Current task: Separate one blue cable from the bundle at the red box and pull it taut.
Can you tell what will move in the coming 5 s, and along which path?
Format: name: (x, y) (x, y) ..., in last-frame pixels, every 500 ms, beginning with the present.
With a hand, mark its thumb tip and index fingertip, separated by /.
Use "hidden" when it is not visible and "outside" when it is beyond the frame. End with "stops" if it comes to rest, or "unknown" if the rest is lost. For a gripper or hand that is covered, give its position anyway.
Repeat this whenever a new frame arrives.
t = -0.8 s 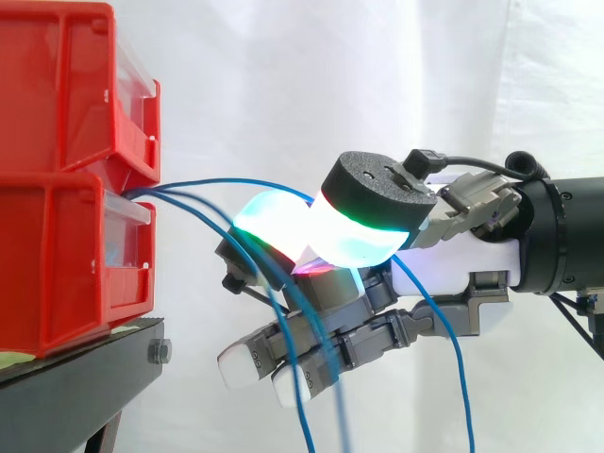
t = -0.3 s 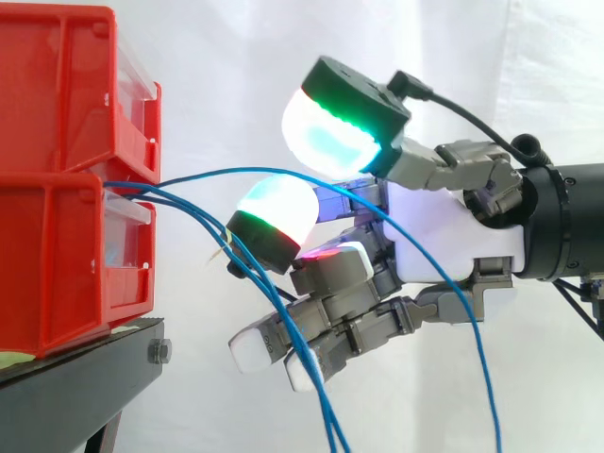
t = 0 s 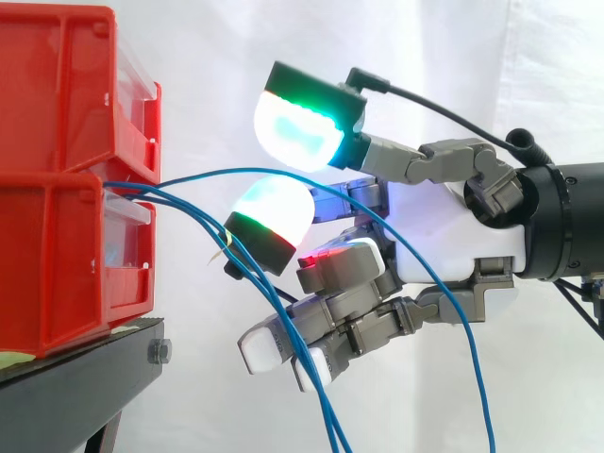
single blue cable: (376, 217) (380, 232) (372, 243) (379, 245) (382, 245) (385, 245) (417, 236) (411, 206) (406, 187) (406, 171) (406, 176)
five-fingered robot hand: (285, 148)/(286, 196) (286, 181)/(291, 214) (296, 170)/(287, 220) (302, 192)/(289, 223) (314, 195)/(299, 225) (327, 199)/(309, 227) (381, 203)/(367, 234) (439, 197)/(418, 225) (452, 184)/(428, 211) (450, 169)/(425, 194) (447, 176)/(423, 201)

